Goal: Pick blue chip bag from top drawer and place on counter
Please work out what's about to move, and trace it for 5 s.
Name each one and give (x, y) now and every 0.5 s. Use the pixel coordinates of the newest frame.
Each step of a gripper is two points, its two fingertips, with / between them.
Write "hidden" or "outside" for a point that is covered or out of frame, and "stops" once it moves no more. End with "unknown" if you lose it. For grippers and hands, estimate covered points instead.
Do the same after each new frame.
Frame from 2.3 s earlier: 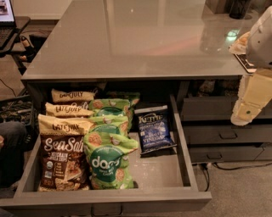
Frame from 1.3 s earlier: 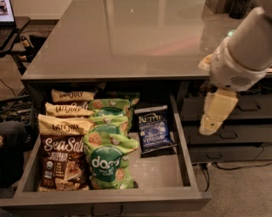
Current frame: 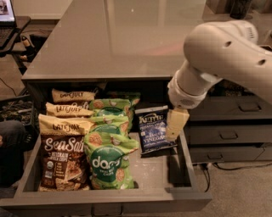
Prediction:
blue chip bag: (155, 131) (155, 131) (155, 131) (155, 131) (155, 131) (155, 131) (155, 131) (157, 129) (160, 124) (163, 120) (166, 115)
robot gripper with yellow fingers: (170, 139)/(169, 86) (165, 141)/(164, 95) (163, 143)/(163, 100) (160, 147)/(161, 108) (157, 152)/(158, 116) (156, 150)/(157, 120) (156, 147)/(157, 129) (157, 142)/(157, 134) (159, 136)/(160, 130) (161, 130)/(162, 125) (164, 125)/(164, 120)

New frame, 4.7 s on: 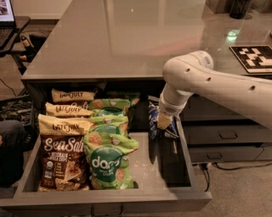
blue chip bag: (164, 118) (167, 113) (170, 108) (172, 100) (172, 88) (171, 76) (166, 65) (153, 61) (141, 58) stops
robot gripper with yellow fingers: (162, 128)/(163, 123) (164, 124)/(165, 119) (167, 119)/(168, 114) (169, 111)/(169, 106) (168, 98)/(169, 94) (167, 86)/(168, 81) (164, 74)/(164, 70) (153, 68)/(153, 63) (142, 64)/(142, 59) (141, 63)/(141, 58) (140, 65)/(141, 54)

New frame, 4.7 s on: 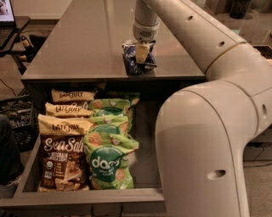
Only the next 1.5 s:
robot gripper with yellow fingers: (140, 63)/(141, 58) (140, 66)/(141, 53) (140, 70)/(141, 47) (139, 72)/(141, 43)

